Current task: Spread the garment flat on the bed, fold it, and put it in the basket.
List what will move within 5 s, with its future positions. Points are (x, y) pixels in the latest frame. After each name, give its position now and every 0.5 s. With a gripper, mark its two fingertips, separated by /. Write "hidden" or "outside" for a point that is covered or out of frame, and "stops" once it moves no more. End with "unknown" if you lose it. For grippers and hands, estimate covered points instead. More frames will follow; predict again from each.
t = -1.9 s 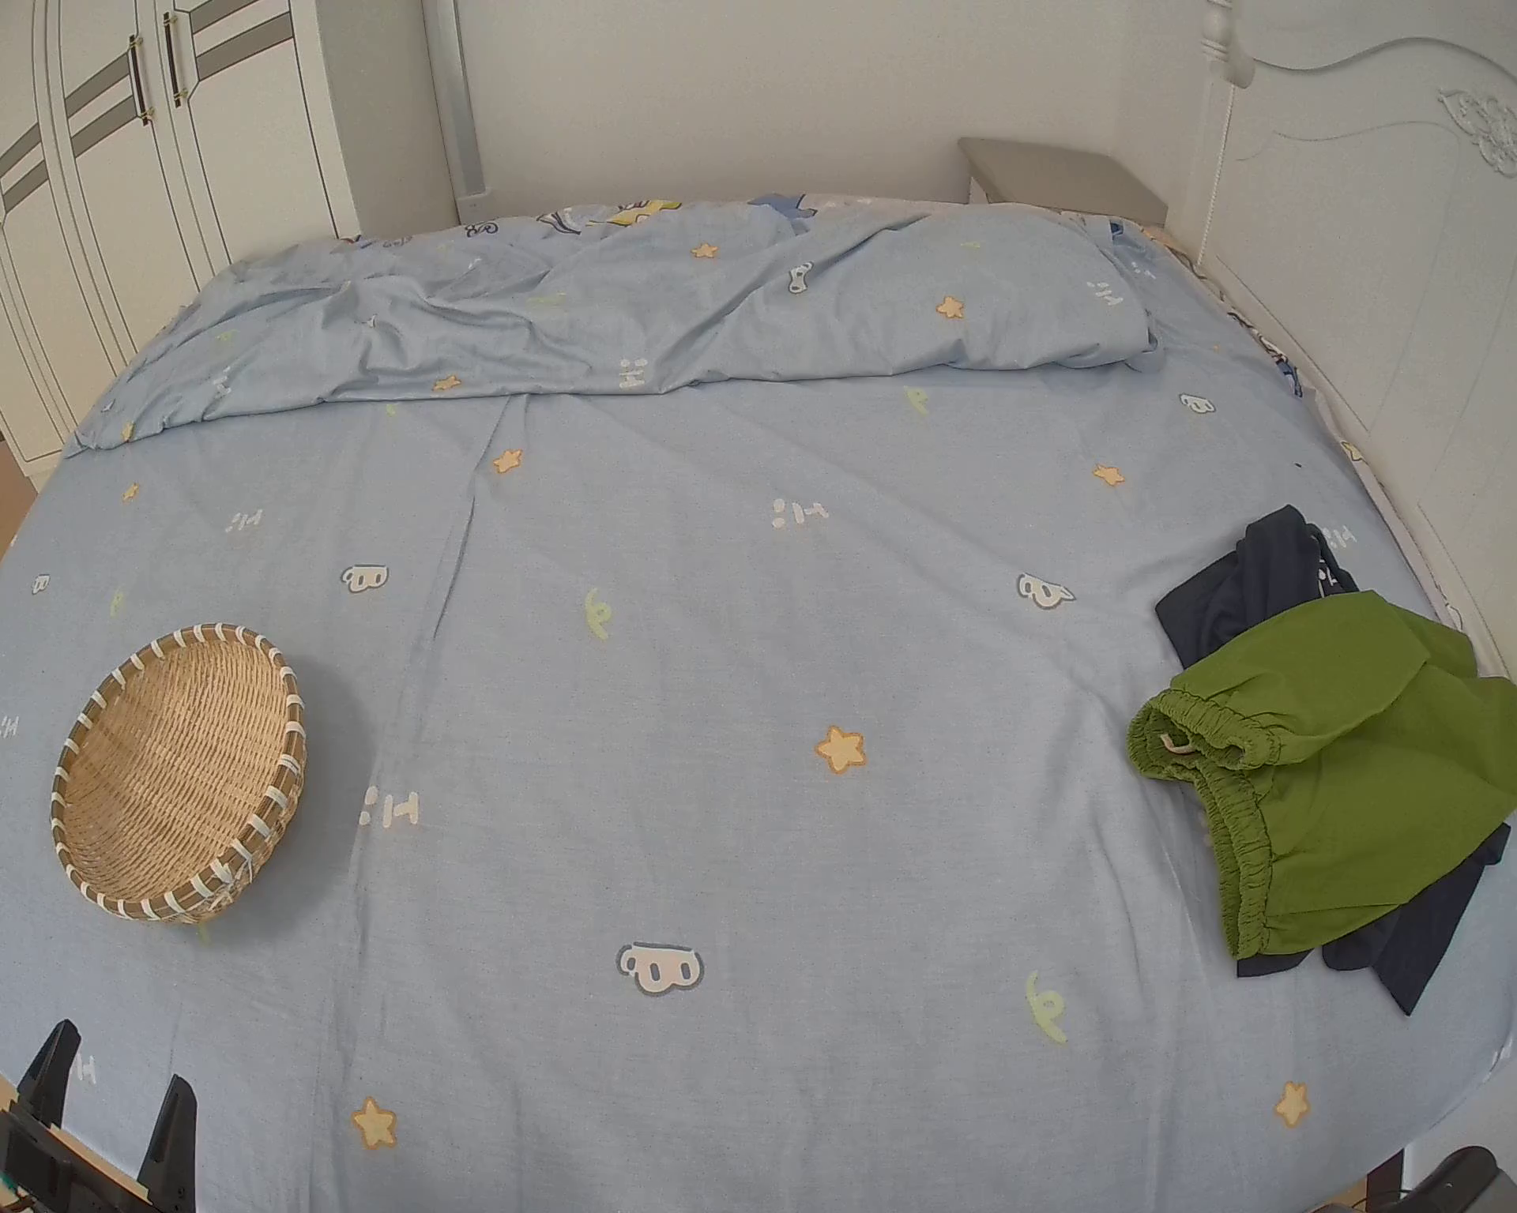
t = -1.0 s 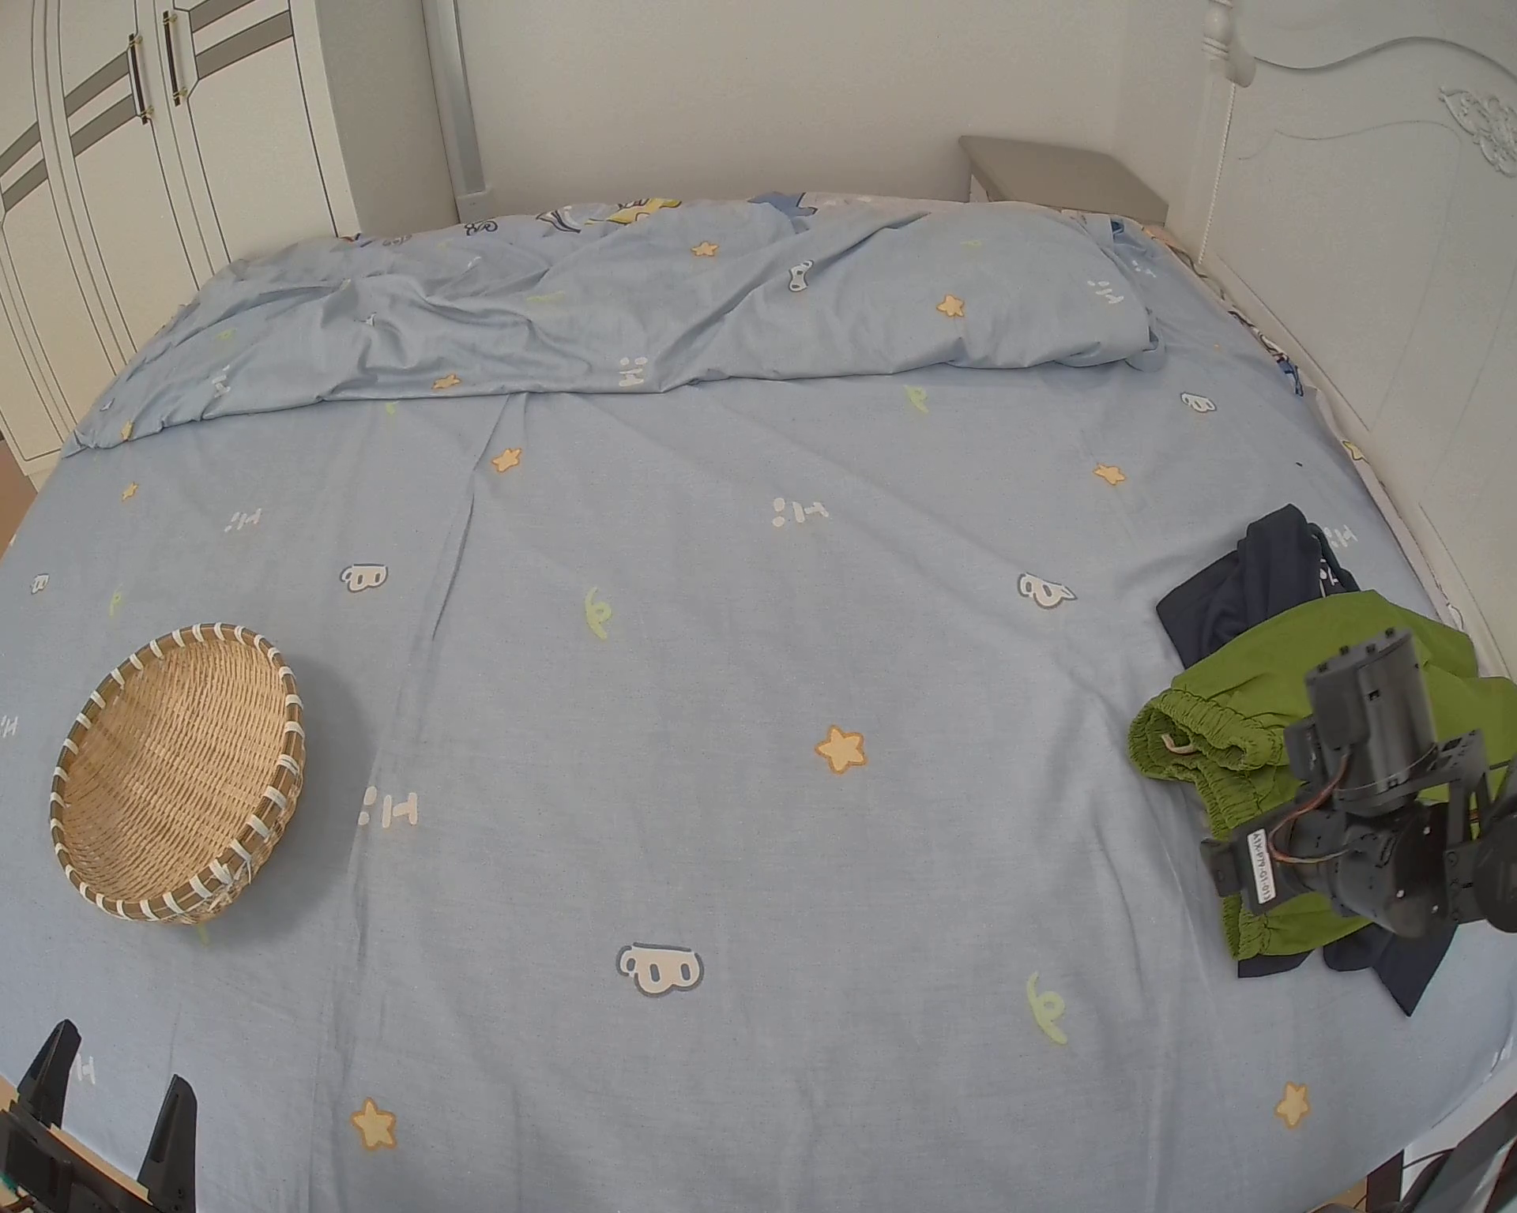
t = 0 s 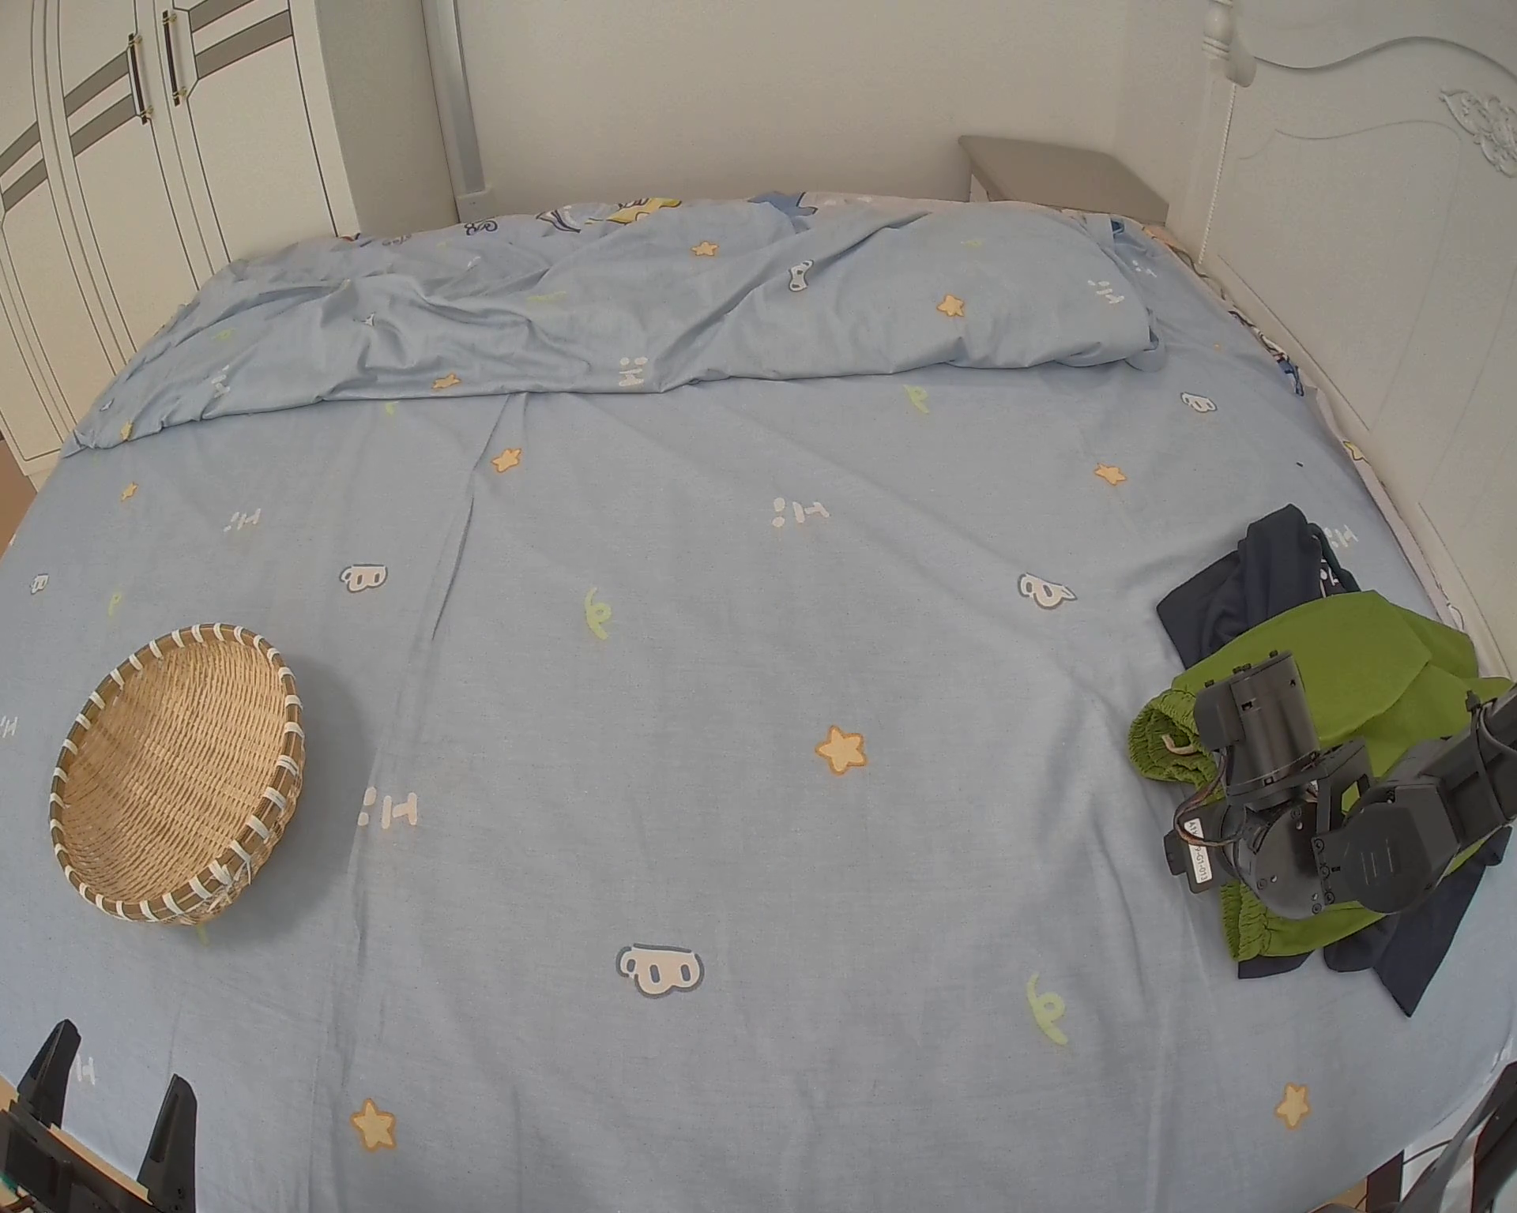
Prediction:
green drawstring shorts: (1335, 763) (1339, 753) (1343, 743) (1302, 694) (1093, 771) (914, 778) (885, 817) (868, 841) stops
robot's left gripper: (67, 1016)/(173, 1074) (67, 1016)/(173, 1074) (67, 1016)/(173, 1074) (67, 1016)/(173, 1074) (67, 1016)/(173, 1074) (67, 1016)/(173, 1074) (68, 1016)/(174, 1074) (39, 994)/(138, 1054) (26, 839)/(44, 859) (332, 840)/(404, 841) (399, 909)/(454, 918)
robot's right gripper: (1174, 832)/(1280, 785) (1218, 805)/(1231, 800) (1249, 752)/(1262, 746) (1221, 601)/(1235, 599) (940, 667)/(961, 664) (620, 614)/(643, 616) (524, 768)/(700, 755) (642, 751)/(816, 751) (950, 671)/(1069, 714) (1144, 692)/(1220, 734) (1195, 727)/(1260, 758)

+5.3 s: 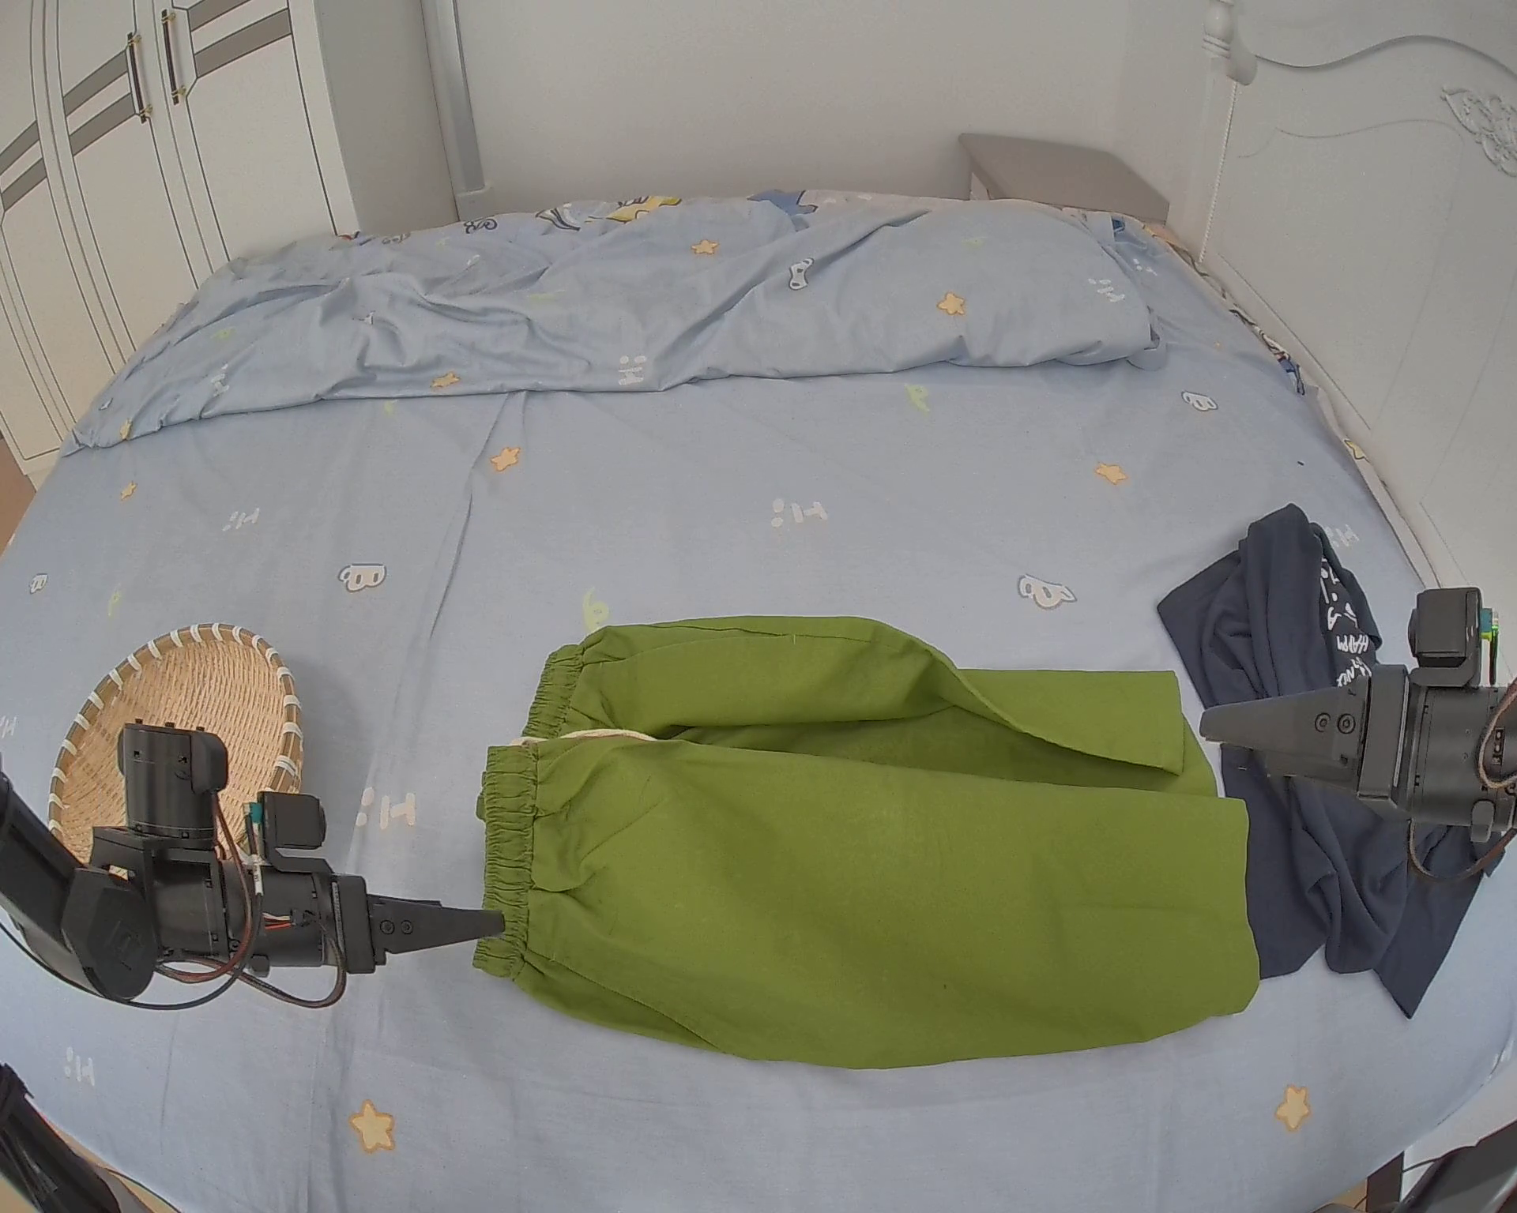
green drawstring shorts: (868, 841) (868, 841) (856, 849) (837, 863) (818, 877) stops
robot's left gripper: (433, 900)/(489, 912) (493, 929)/(550, 931) (512, 959)/(517, 958) (409, 981)/(414, 979) (395, 980)/(399, 978) (400, 974)/(404, 973) (402, 972)/(406, 971) (404, 977)/(409, 975) stops
robot's right gripper: (1199, 727)/(1263, 758) (1198, 726)/(1262, 757) (1196, 730)/(1260, 760) (1189, 789)/(1249, 814) (1191, 993)/(1251, 990) (1163, 1076)/(1214, 1062) (1120, 1090)/(1157, 1083) (1106, 1122)/(1149, 1107) (1129, 1099)/(1171, 1089) (1090, 1120)/(1135, 1101) (1099, 1101)/(1145, 1091)

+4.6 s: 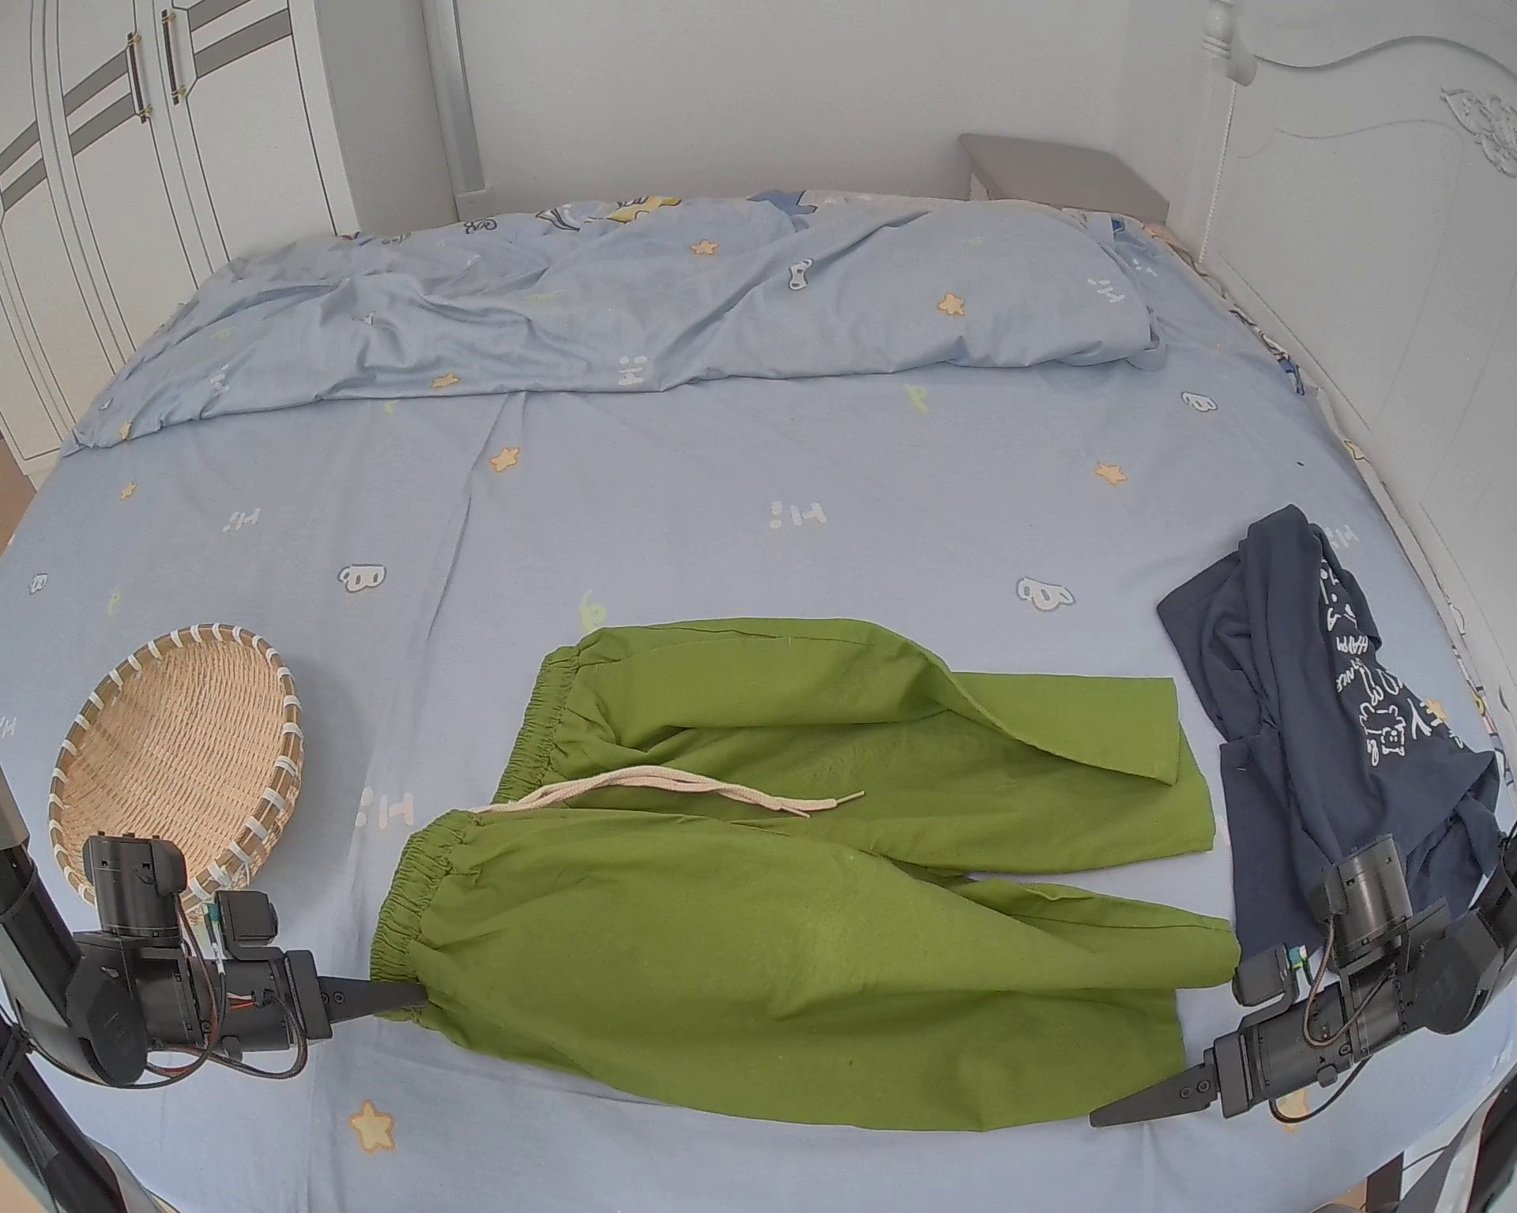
green drawstring shorts: (818, 877) (818, 877) (818, 881) (817, 905) (805, 940) (795, 958) (787, 969) stops
robot's left gripper: (409, 985)/(413, 983) (410, 986)/(414, 985) (405, 985)/(409, 984) (403, 1044)/(407, 1041) (381, 1158)/(386, 1157) (362, 1176)/(368, 1175) (351, 1190)/(378, 1189) (317, 1157)/(374, 1153) (270, 833)/(321, 804) (409, 726)/(465, 678) (436, 768)/(496, 723)
robot's right gripper: (1088, 1123)/(1134, 1104) (1101, 1097)/(1146, 1088) (1140, 1087)/(1144, 1086) (1179, 1129)/(1182, 1130) (1194, 1143)/(1198, 1142) (1190, 1170)/(1195, 1168) (1163, 1186)/(1214, 1170) (1178, 1129)/(1238, 1109) (1241, 808)/(1293, 797) (1215, 654)/(1268, 652) (1186, 680)/(1241, 675)

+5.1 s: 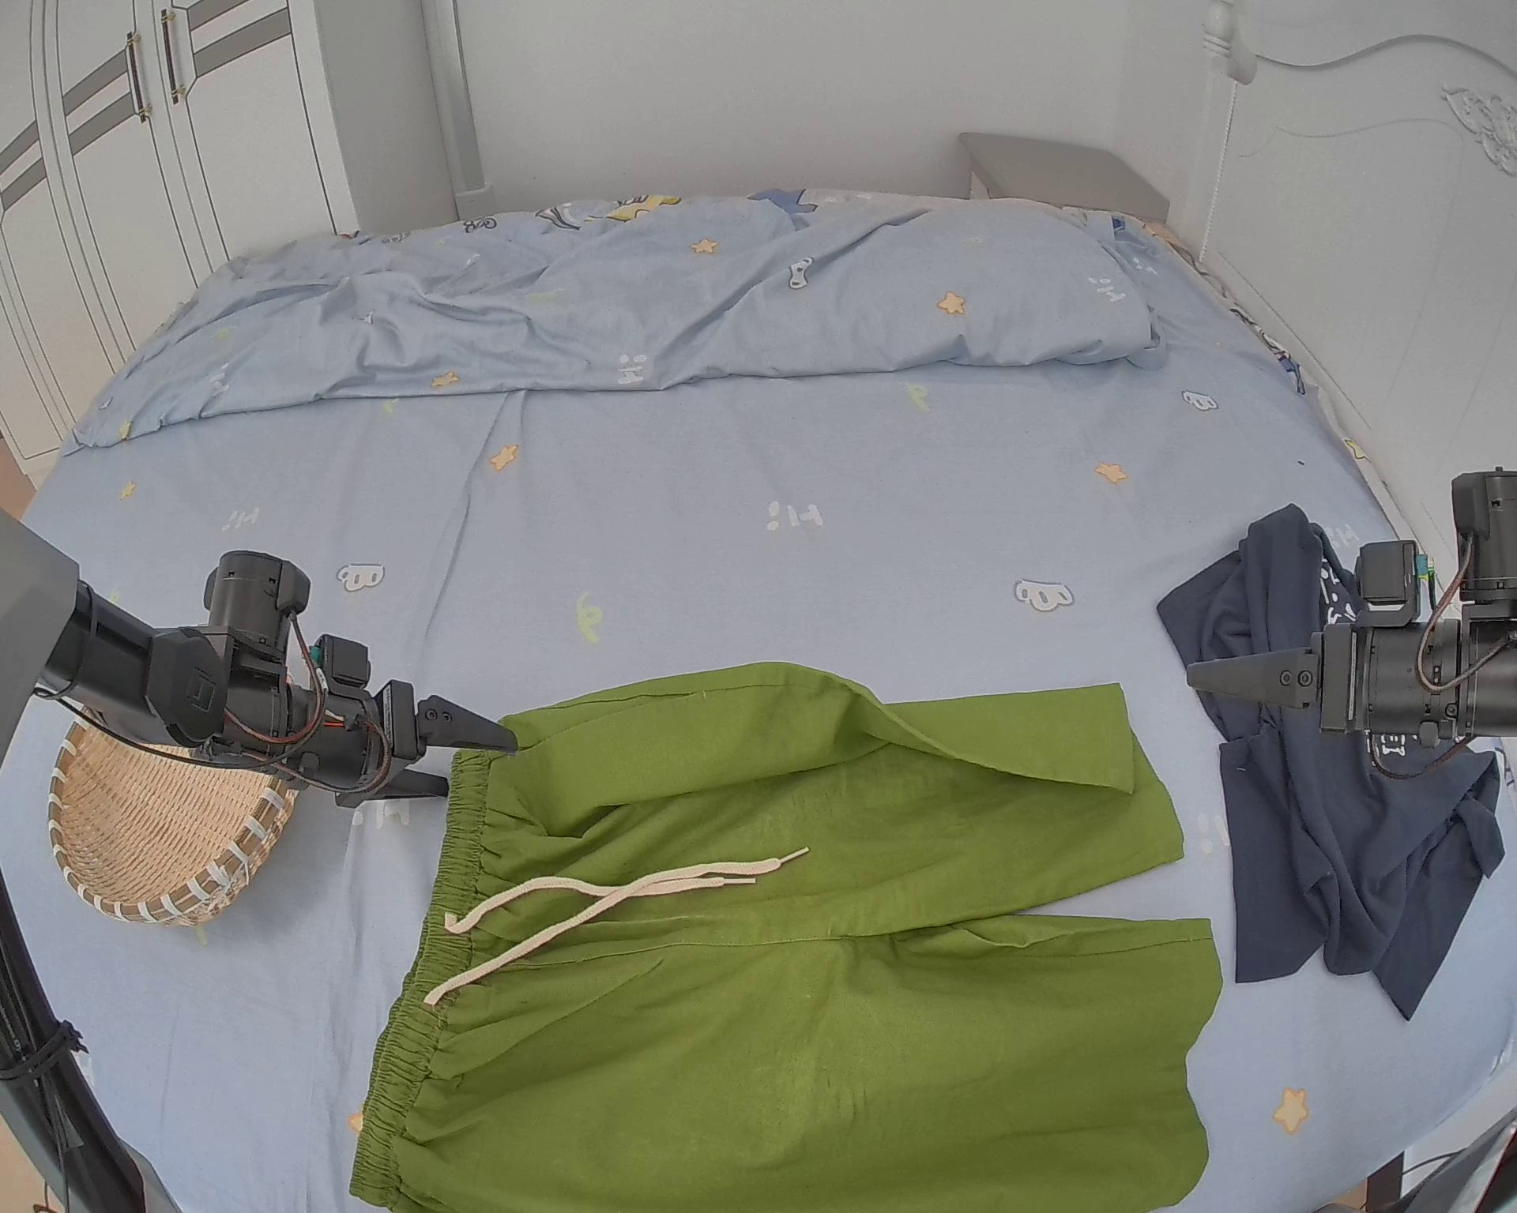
green drawstring shorts: (787, 969) (788, 970) (790, 970) (786, 954) (789, 937) (789, 934) (789, 933) (789, 933) (789, 933) (789, 932) (790, 911)
robot's left gripper: (439, 778)/(503, 736) (471, 771)/(537, 730) (498, 753)/(506, 748) (456, 731)/(463, 726) (453, 721)/(460, 716) (449, 706)/(455, 701) (449, 707)/(456, 702) (446, 704)/(452, 699) (446, 705)/(453, 700) (445, 705)/(452, 700) (435, 687)/(442, 682)
robot's right gripper: (1185, 681)/(1240, 676) (1174, 692)/(1229, 687) (1164, 699)/(1221, 694) (1135, 732)/(1200, 724) (1098, 722)/(1166, 710) (1077, 595)/(1144, 596) (1029, 590)/(1093, 590) (1005, 607)/(1067, 605) (987, 619)/(1050, 618) (1020, 619)/(1023, 619) (1044, 556)/(1048, 558)

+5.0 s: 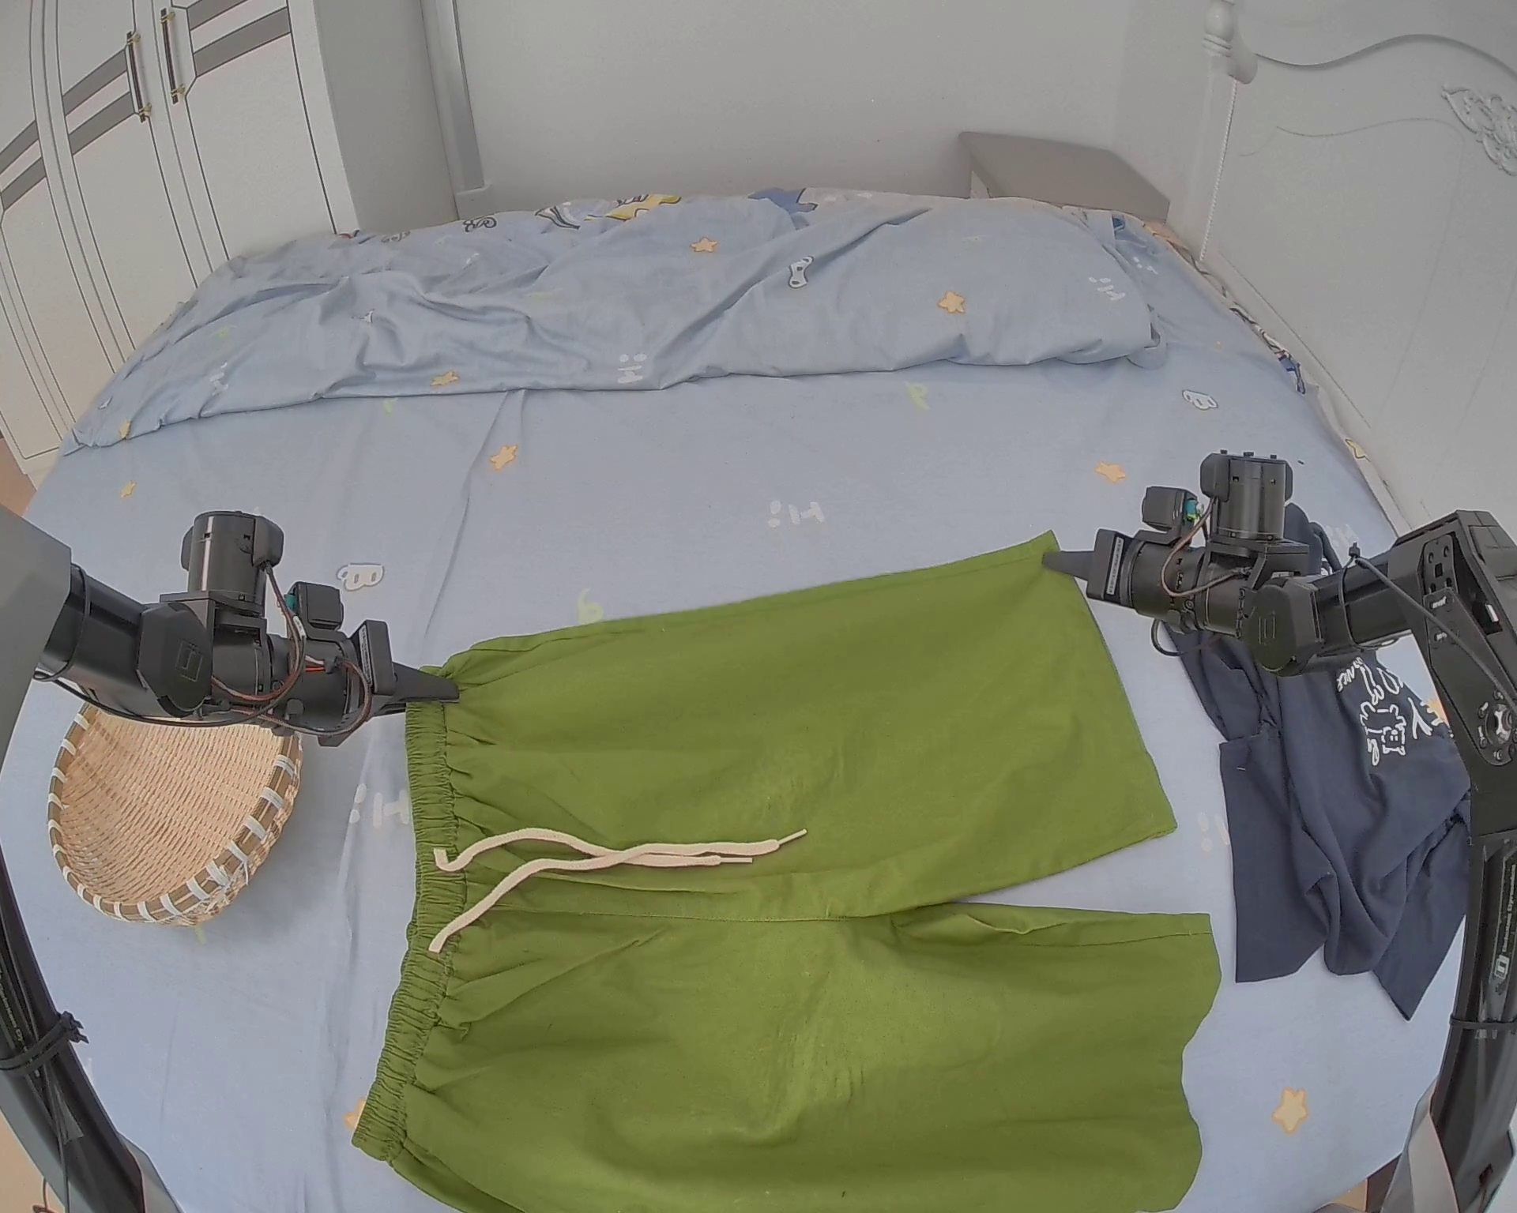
robot's left gripper: (437, 689)/(444, 684) (419, 677)/(433, 666) (404, 698)/(463, 651) (398, 689)/(458, 636) (395, 708)/(457, 655) stops
robot's right gripper: (1043, 562)/(1047, 563) (1048, 528)/(1051, 529) (1019, 517)/(1084, 538) (1095, 576)/(1157, 614) (1155, 832)/(1218, 843) (1143, 891)/(1204, 862) (1125, 942)/(1184, 906) (1117, 941)/(1175, 907) (1146, 917)/(1151, 914) (1138, 862)/(1143, 860) (1125, 828)/(1166, 817)

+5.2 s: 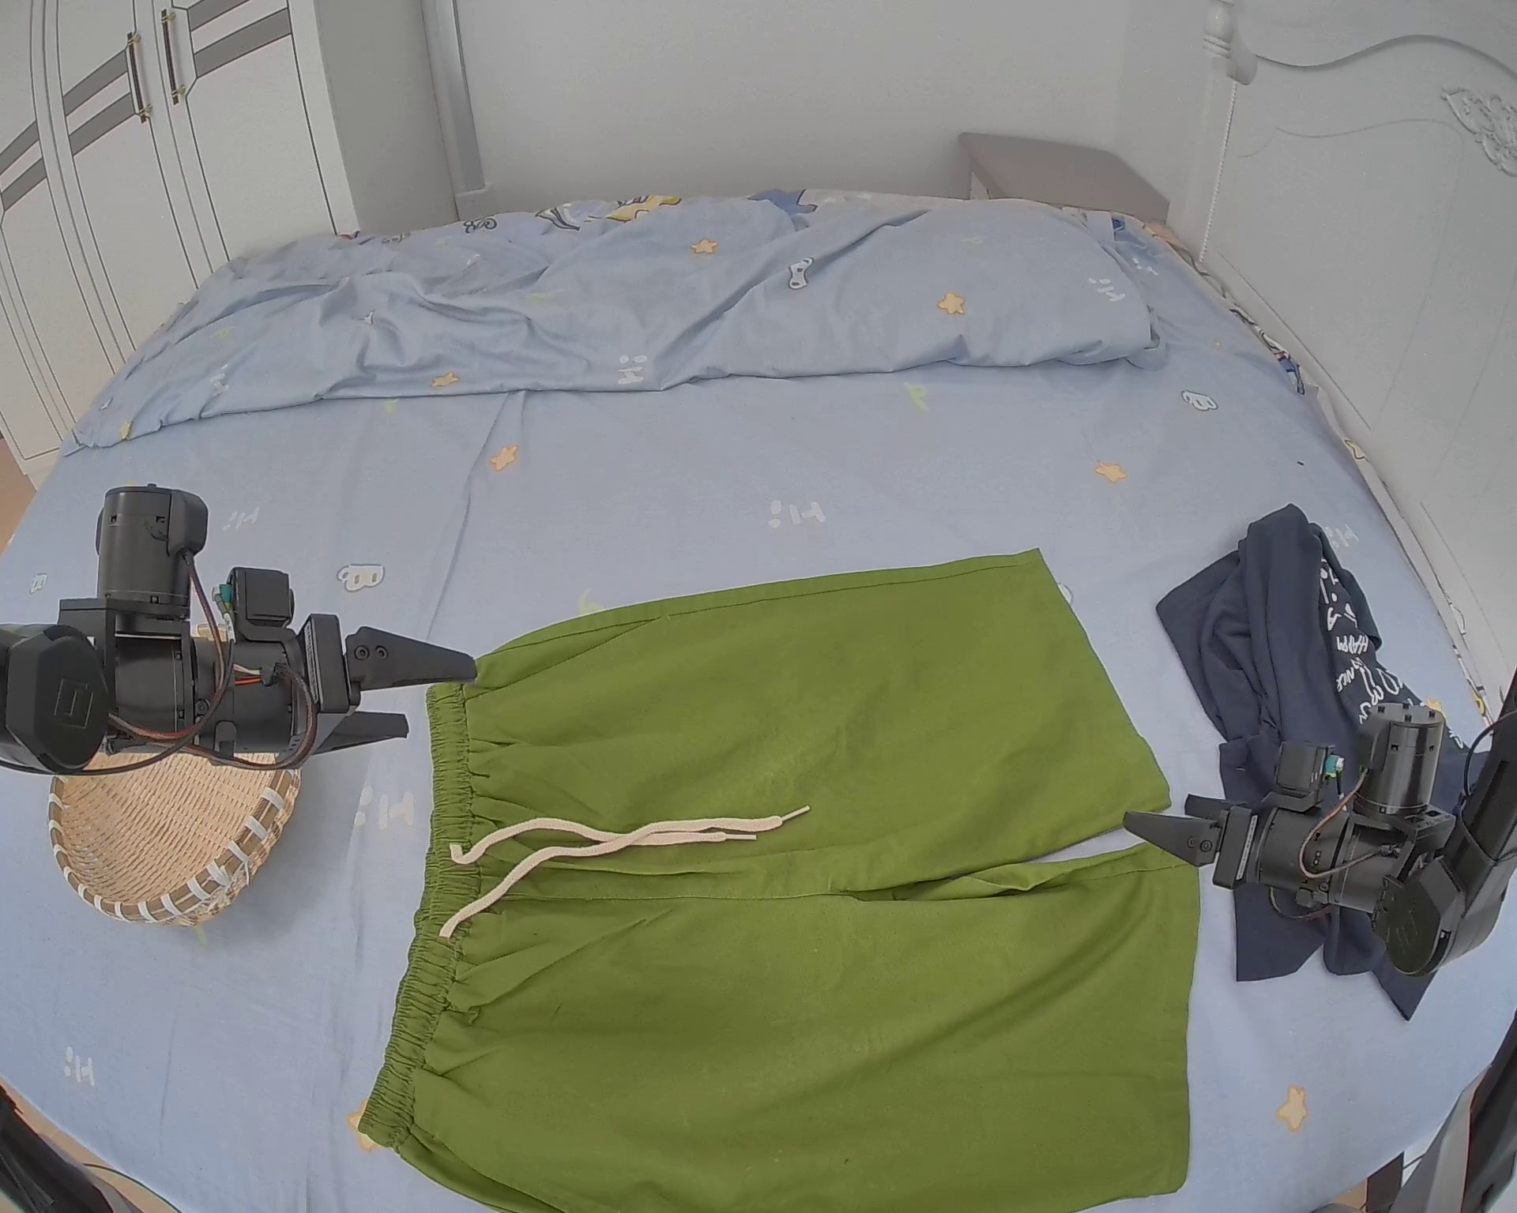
robot's left gripper: (400, 715)/(462, 661) (356, 936)/(408, 885) (335, 1074)/(387, 1043) (380, 1114)/(437, 1097) (412, 1108)/(425, 1105) (396, 1129)/(403, 1128) (388, 1127)/(393, 1126) (386, 1114)/(392, 1114) stops
robot's right gripper: (1121, 822)/(1179, 808) (1172, 823)/(1226, 828) (1203, 847)/(1253, 842) (1201, 840)/(1250, 831) (1201, 855)/(1250, 845) (1182, 992)/(1233, 973) (1172, 1157)/(1214, 1126) (1134, 1171)/(1183, 1141) (1101, 1207)/(1159, 1168) outside/(1139, 1173) outside/(1138, 1176)

